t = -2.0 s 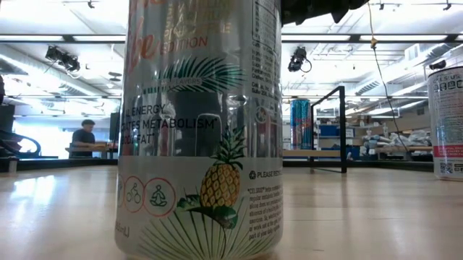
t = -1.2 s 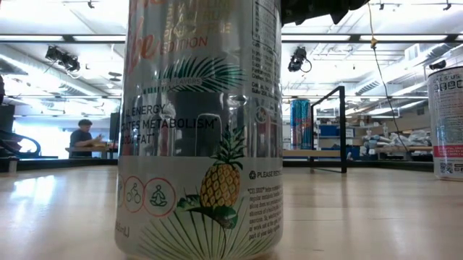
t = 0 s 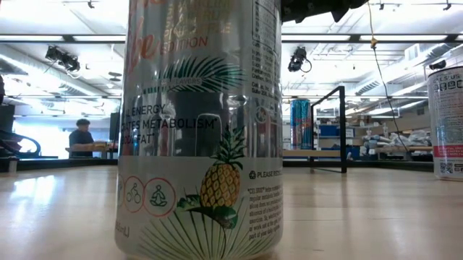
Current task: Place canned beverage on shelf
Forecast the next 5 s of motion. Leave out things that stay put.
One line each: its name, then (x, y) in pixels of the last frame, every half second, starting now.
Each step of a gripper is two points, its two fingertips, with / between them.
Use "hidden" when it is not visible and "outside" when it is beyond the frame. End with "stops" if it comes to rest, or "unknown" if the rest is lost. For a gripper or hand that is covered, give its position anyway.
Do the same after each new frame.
blue Red Bull can: hidden hidden hidden hidden (282, 40) (285, 61) (287, 78) (288, 94) (290, 108) (290, 113) (291, 117)
robot's left gripper: outside outside outside outside (195, 2)/outside (178, 13)/(171, 0) (172, 3)/outside stops
robot's right gripper: (225, 9)/(221, 25) (225, 9)/(221, 24) (225, 13)/(224, 28) (247, 11)/(248, 24) (267, 32)/(274, 42) (270, 51)/(278, 60) (271, 77)/(281, 85) (267, 95)/(279, 100) (274, 100)/(289, 103) (281, 105)/(298, 107) (279, 109)/(296, 111)

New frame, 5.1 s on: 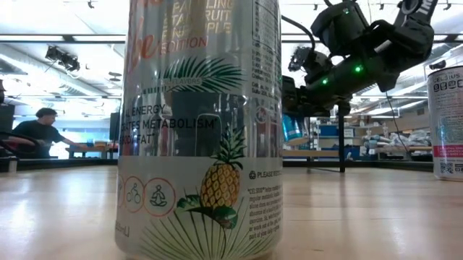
blue Red Bull can: (292, 118) (282, 118) (276, 118) hidden hidden hidden hidden hidden hidden hidden hidden
robot's right gripper: (277, 111)/(294, 113) (265, 103)/(280, 108) (245, 93)/(258, 97) (242, 97)/(254, 102) (234, 113)/(248, 115) (231, 112)/(248, 115) (231, 108)/(250, 111) (233, 91)/(252, 92) (237, 80)/(255, 82) (239, 56)/(253, 64) (243, 44)/(251, 56)

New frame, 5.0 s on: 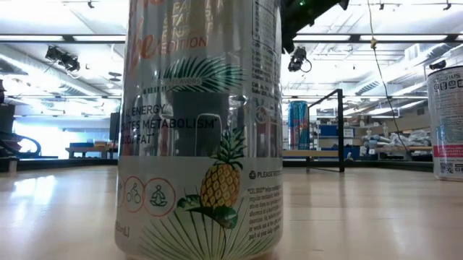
blue Red Bull can: hidden hidden hidden hidden hidden hidden hidden (289, 88) (300, 89) (307, 108) (308, 118)
robot's right gripper: (243, 44)/(251, 56) (245, 52)/(251, 65) (242, 68)/(248, 78) (247, 85)/(253, 91) (245, 97)/(252, 101) (252, 98)/(257, 101) (274, 96)/(279, 99) (284, 78)/(288, 82) (298, 64)/(303, 70) (301, 89)/(306, 93) (304, 100)/(309, 103)

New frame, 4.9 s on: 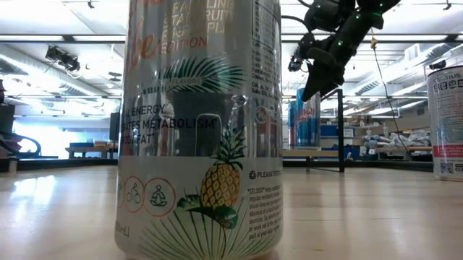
robot's left gripper: (162, 6)/outside (162, 6)/outside (162, 6)/outside (162, 6)/outside (162, 6)/outside (162, 6)/outside (156, 16)/(148, 1) (147, 26)/(139, 7) (141, 19)/outside (139, 17)/outside (147, 3)/outside
robot's right gripper: (303, 99)/(309, 102) (304, 101)/(309, 103) (306, 102)/(310, 104) (306, 102)/(310, 104) (305, 102)/(309, 104) (294, 80)/(300, 84) (297, 59)/(301, 70) (303, 40)/(301, 58) (313, 19)/(308, 44) outside/(324, 28) outside

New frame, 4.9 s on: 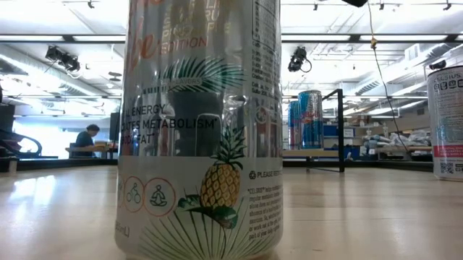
silver pineapple Celsius can: (201, 90) (201, 90) (201, 90) (201, 90) (201, 90) (201, 90) (205, 88) (215, 86) (221, 85) (224, 85) (215, 71)
robot's left gripper: (146, 9)/outside outside outside outside outside outside outside outside outside outside outside
robot's right gripper: outside/(319, 1) outside outside outside outside outside stops

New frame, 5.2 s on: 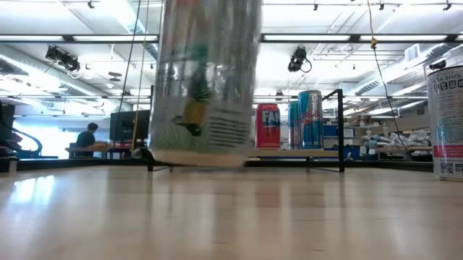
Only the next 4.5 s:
silver pineapple Celsius can: (208, 61) (210, 45) (197, 50) (192, 65) (193, 79) (194, 97) (194, 114) (191, 118) stops
robot's left gripper: outside (220, 21)/outside (199, 37)/(205, 22) (193, 52)/(200, 43) (195, 70)/(203, 64) (195, 92)/(204, 87) (195, 103)/(204, 97) (190, 104)/(200, 100) (191, 104)/(201, 99) (193, 91)/(203, 85)
robot's right gripper: outside outside/(307, 16) outside/(310, 10) outside outside stops

